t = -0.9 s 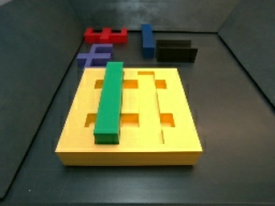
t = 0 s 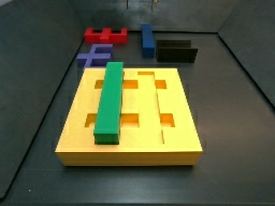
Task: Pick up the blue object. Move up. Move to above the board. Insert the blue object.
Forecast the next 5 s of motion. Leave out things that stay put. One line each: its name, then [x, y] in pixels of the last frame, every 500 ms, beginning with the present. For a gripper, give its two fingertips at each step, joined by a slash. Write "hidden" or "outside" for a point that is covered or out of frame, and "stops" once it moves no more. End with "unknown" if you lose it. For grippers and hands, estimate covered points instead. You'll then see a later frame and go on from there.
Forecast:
blue rectangular bar: [148, 41] [148, 41] [148, 41] [148, 41] [148, 41] [148, 41] [146, 40] [145, 37] [145, 31] [146, 25] [147, 5]
robot gripper: [127, 9]/[153, 10] [129, 19]/[154, 20] [131, 28]/[156, 29] [134, 37]/[157, 37] [133, 38]/[156, 39] [133, 39]/[156, 39] [137, 38]/[153, 38] [139, 35]/[151, 35] [139, 29]/[152, 30] [139, 23]/[152, 24] outside

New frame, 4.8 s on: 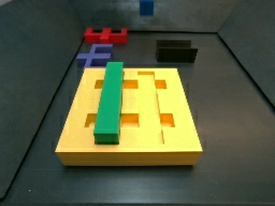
blue rectangular bar: [147, 5] hidden hidden hidden hidden [155, 9] [168, 47] [160, 77] [155, 94] [152, 100] [150, 105]
robot gripper: outside outside outside outside outside outside [148, 36]/[178, 35] [145, 69]/[171, 68] [141, 86]/[165, 85] [139, 94]/[163, 92] [138, 99]/[161, 98]

